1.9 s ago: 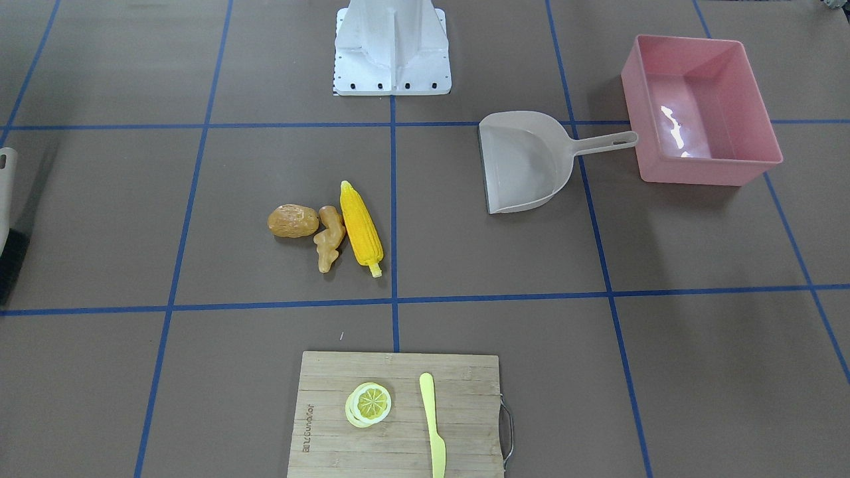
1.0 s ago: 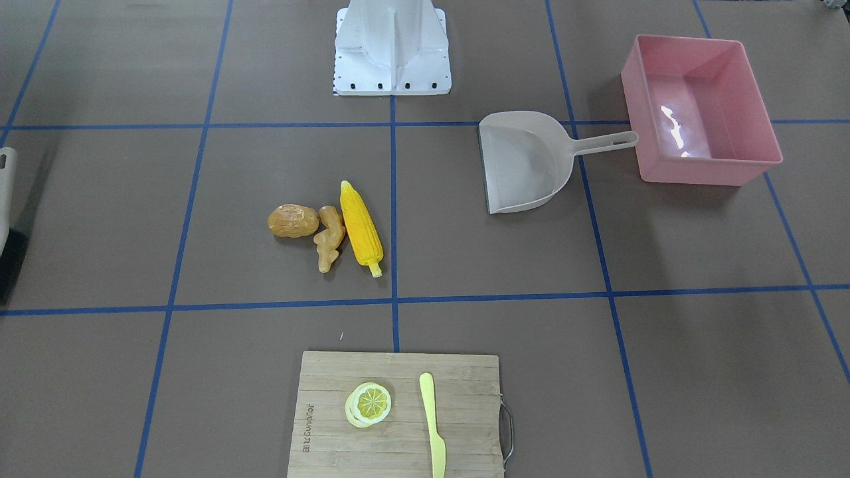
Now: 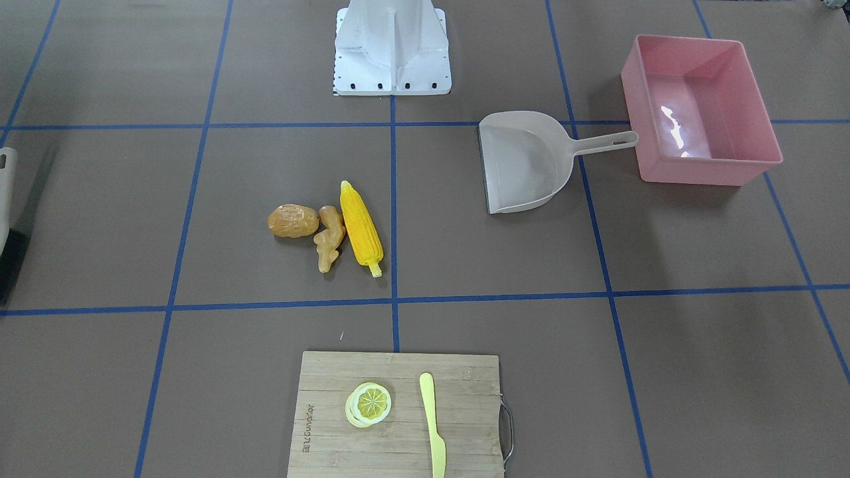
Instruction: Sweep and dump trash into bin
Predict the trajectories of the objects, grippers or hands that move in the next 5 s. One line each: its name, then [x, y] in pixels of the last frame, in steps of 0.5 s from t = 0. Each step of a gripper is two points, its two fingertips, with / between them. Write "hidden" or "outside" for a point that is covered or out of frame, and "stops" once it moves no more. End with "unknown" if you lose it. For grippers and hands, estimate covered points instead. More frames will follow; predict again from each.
robot's left gripper: outside outside outside outside outside outside [800, 184]/[741, 159] [709, 162]/[659, 130] [642, 151]/[606, 118] [631, 152]/[605, 121] [620, 166]/[601, 133]
robot's right gripper: outside outside outside [24, 182]/outside [26, 191]/outside [20, 195]/[5, 195] [9, 199]/outside [8, 195]/outside [2, 177]/outside outside outside

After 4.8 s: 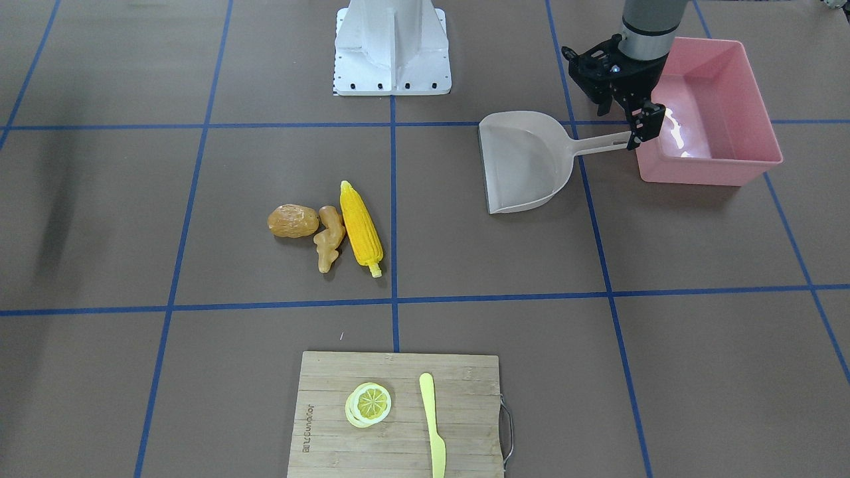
white hand brush with black bristles: hidden hidden hidden hidden [74, 187] [139, 191] [214, 204] [240, 217] [265, 220] [279, 215] [303, 216]
light grey dustpan: [534, 159] [534, 159] [534, 159] [534, 159] [534, 159] [532, 154] [529, 147] [511, 163] [488, 189] [463, 219] [452, 216]
yellow corn cob: [361, 228] [361, 228] [361, 228] [361, 228] [361, 228] [361, 228] [361, 228] [363, 228] [368, 227] [377, 227] [387, 225]
brown potato: [294, 220] [294, 220] [294, 220] [294, 220] [294, 220] [294, 220] [294, 220] [299, 220] [309, 217] [323, 211] [337, 203]
tan ginger root: [329, 238] [329, 238] [329, 238] [329, 238] [329, 238] [329, 238] [329, 238] [331, 237] [335, 236] [343, 235] [353, 236]
robot's left gripper: [626, 159]/[604, 127] [614, 168]/[598, 136] [602, 164]/[589, 131] [599, 166]/[588, 133] [597, 170]/[586, 139] [591, 156]/[587, 144] [588, 147]/[584, 135] [569, 152]/[565, 140] [552, 189]/[548, 175] [527, 213]/[523, 199] [514, 213]/[511, 199]
robot's right gripper: outside outside outside [5, 178]/outside [90, 137]/[79, 140] [186, 132]/[175, 137] [226, 158]/[215, 163] [245, 177]/[235, 182] [270, 176]/[260, 180] [282, 171]/[272, 175] [304, 172]/[294, 176]

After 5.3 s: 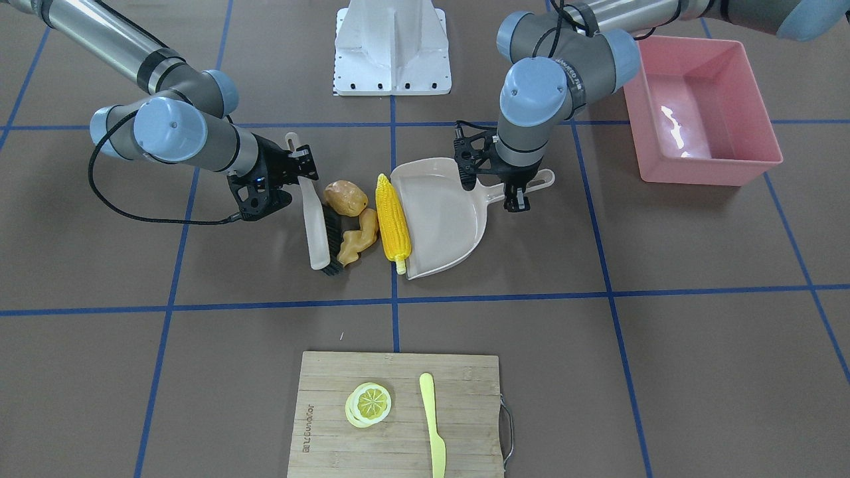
white hand brush with black bristles: [317, 216] [343, 216] [368, 212] [392, 203] [404, 194] [416, 184] [427, 175] [388, 183] [336, 196] [180, 255] [110, 259]
light grey dustpan: [445, 214] [443, 213] [443, 212] [444, 211] [444, 211] [444, 211] [445, 211] [444, 210] [442, 210] [427, 213] [453, 196]
yellow corn cob: [393, 223] [401, 220] [413, 217] [432, 216] [433, 217] [433, 218] [434, 219] [430, 218] [425, 217] [410, 220] [437, 203]
brown potato: [345, 198] [362, 189] [382, 182] [406, 178] [409, 177] [412, 176] [414, 175] [416, 175] [415, 174] [399, 177] [420, 161]
tan ginger root: [360, 236] [375, 235] [393, 229] [414, 215] [429, 219] [444, 223] [458, 227] [455, 228] [451, 229] [438, 232] [467, 214]
robot's left gripper: [509, 209]/[506, 195] [506, 210]/[503, 196] [505, 210]/[503, 197] [507, 210]/[504, 197] [508, 211]/[506, 198] [509, 212]/[507, 198] [508, 212]/[505, 199] [506, 214]/[504, 200] [502, 217]/[500, 204] [487, 217]/[484, 204] [476, 211]/[472, 198]
robot's right gripper: [318, 175]/[308, 180] [345, 178]/[334, 182] [370, 172]/[360, 176] [402, 160]/[392, 164] [420, 151]/[409, 155] [434, 143]/[423, 147] [431, 126]/[419, 130] [409, 122]/[396, 125] [321, 160]/[307, 163] [210, 201]/[196, 203] [130, 202]/[115, 204]

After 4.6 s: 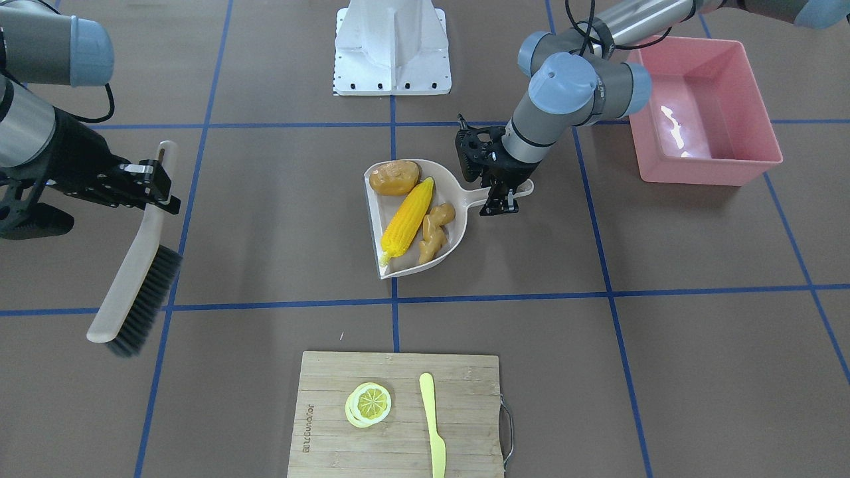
white hand brush with black bristles: [141, 270] [100, 256] [59, 242] [19, 228] [15, 226] [26, 234] [38, 241] [48, 246] [54, 249] stops
light grey dustpan: [424, 214] [463, 190] [503, 167] [542, 143] [594, 125] [631, 112] [651, 104] [660, 101] [674, 92] [692, 82] [708, 73]
yellow corn cob: [406, 220] [447, 198] [488, 175] [529, 153] [578, 134] [615, 121] [636, 113] [644, 109] [660, 100] [679, 88] [696, 79]
brown potato: [394, 178] [429, 155] [463, 132] [497, 109] [547, 94] [580, 83] [598, 76] [607, 71] [622, 62] [642, 52] [659, 45]
tan ginger root: [434, 232] [478, 208] [521, 184] [565, 161] [615, 142] [651, 127] [670, 119] [676, 116] [690, 108] [708, 96] [724, 87]
robot's left gripper: [483, 217]/[480, 204] [480, 206]/[476, 193] [539, 178]/[532, 164] [616, 135]/[607, 122] [681, 110]/[671, 98] [714, 88]/[701, 77] [724, 88]/[712, 77] [727, 97]/[714, 86] [745, 88]/[733, 77] [763, 77]/[751, 68] [769, 73]/[757, 64]
robot's right gripper: [185, 206]/[171, 208] [115, 199]/[100, 200] [59, 186]/[44, 188] [36, 175]/[20, 177] [35, 174]/[19, 175] [46, 186]/[31, 186] [63, 190]/[48, 190] [69, 199]/[55, 199] [76, 205]/[61, 205] [87, 206]/[48, 206] [89, 209]/[37, 211]

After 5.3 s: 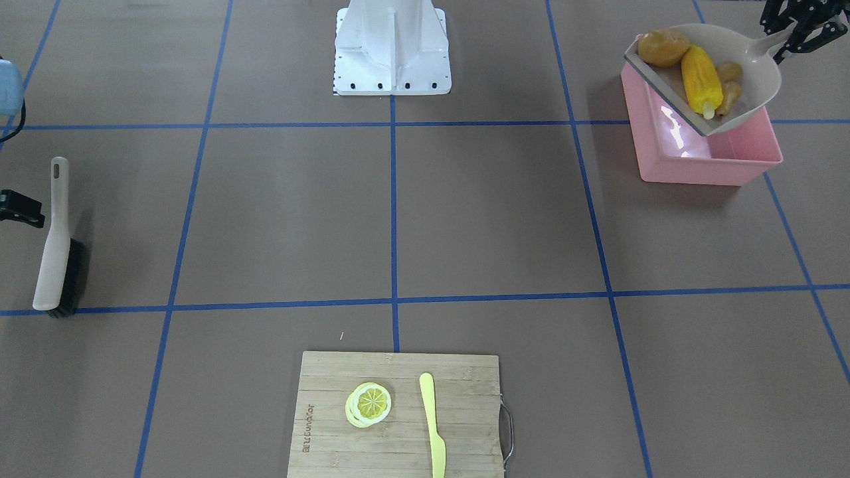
light grey dustpan: [712, 74] [730, 75] [745, 72] [752, 67] [750, 65] [748, 62] [751, 59] [753, 56] [753, 49] [754, 42] [758, 38]
yellow corn cob: [701, 81] [720, 82] [735, 79] [743, 74] [741, 72] [739, 70] [742, 68] [738, 68] [706, 77] [684, 87] [683, 96]
brown potato: [663, 48] [682, 49] [697, 46] [705, 42] [704, 40] [703, 38] [706, 37] [704, 42] [677, 74] [657, 94] [654, 86]
tan ginger root: [729, 88] [746, 88] [759, 83] [766, 76] [764, 74] [763, 71] [765, 66] [762, 68] [740, 102] [723, 128] [722, 135]
robot's left gripper: [774, 72]/[762, 62] [789, 72]/[778, 62] [802, 68]/[790, 59] [805, 61]/[793, 52] [806, 58]/[795, 48] [805, 46]/[794, 36] [808, 39]/[798, 28] [809, 26]/[798, 16] [816, 10]/outside outside outside
robot's right gripper: [47, 218]/outside outside outside outside outside outside outside outside outside outside outside

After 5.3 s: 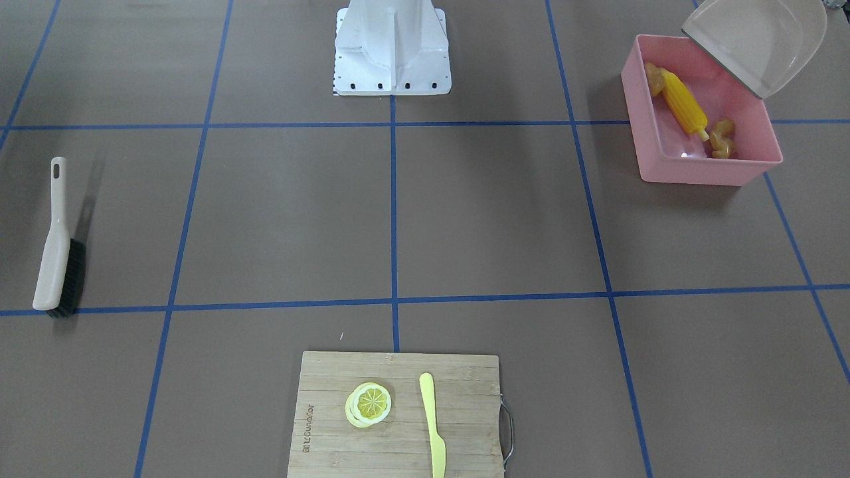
light grey dustpan: [761, 35] [777, 37] [794, 39] [820, 60] [840, 104] [807, 144] [712, 161] [618, 178] [552, 193] [534, 206] [515, 218]
robot's left gripper: outside outside outside outside outside outside [787, 147]/[774, 133] [666, 189]/[661, 173] [598, 202]/[595, 187] [585, 218]/[583, 203] [574, 230]/[572, 216]

